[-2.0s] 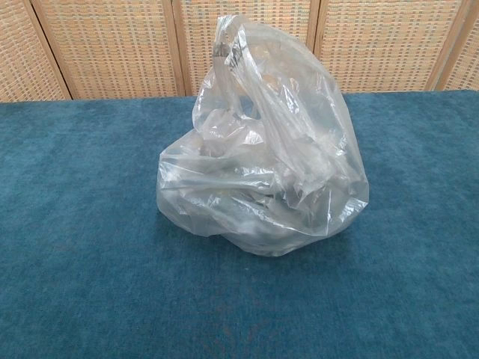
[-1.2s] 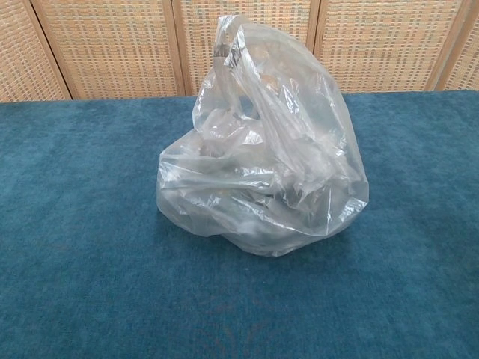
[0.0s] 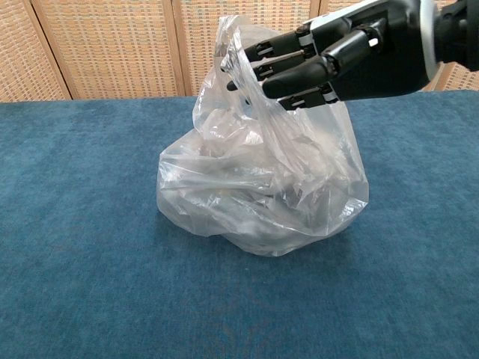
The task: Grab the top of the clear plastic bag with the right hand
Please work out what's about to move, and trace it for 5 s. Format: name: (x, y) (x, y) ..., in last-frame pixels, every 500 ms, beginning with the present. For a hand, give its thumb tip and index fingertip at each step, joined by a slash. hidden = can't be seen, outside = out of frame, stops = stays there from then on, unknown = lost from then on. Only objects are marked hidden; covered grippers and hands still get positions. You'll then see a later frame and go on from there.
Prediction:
clear plastic bag: (266, 156) (261, 157) (258, 155) (257, 151) (261, 150) (263, 149) (264, 148) (264, 148) (264, 146) (261, 141) (257, 138)
left hand: outside outside outside outside outside outside (177, 48)/(201, 0) (190, 57)/(223, 30) (200, 40)/(216, 24) (185, 14)/(195, 3) outside
right hand: (265, 89)/(223, 68) (208, 67)/(186, 69) (181, 37)/(162, 44) (191, 0)/(165, 0) (236, 0)/(210, 0) (255, 0)/(230, 0) (262, 0)/(238, 0) (262, 0)/(238, 0) (271, 0)/(249, 0) (283, 0)/(262, 0) (286, 0)/(265, 0)

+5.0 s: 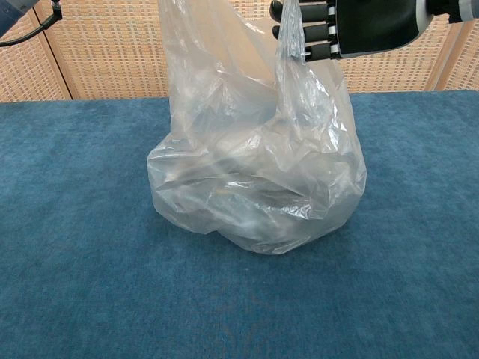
right hand: (286, 0)/(265, 0) (283, 0)/(262, 0) (263, 0)/(238, 0) (242, 0)/(216, 0) (227, 0)/(200, 0) (222, 0)/(193, 0) (222, 0)/(193, 0) (226, 0)/(196, 0) (239, 0)/(216, 0) (254, 0)/(239, 0) (268, 0)/(264, 0)

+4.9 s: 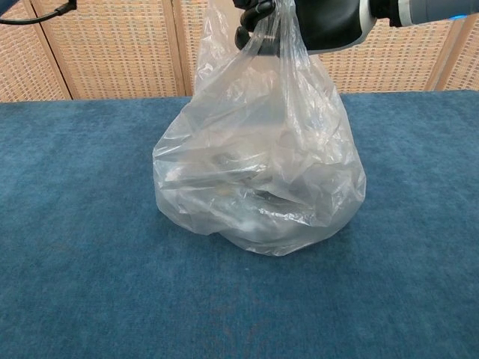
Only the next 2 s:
clear plastic bag: (263, 141) (271, 141) (277, 139) (277, 135) (276, 132)
right hand: (265, 0)/(258, 0) (283, 0)/(290, 0) (299, 0)/(314, 0) (299, 0)/(314, 0) (292, 0)/(307, 0)

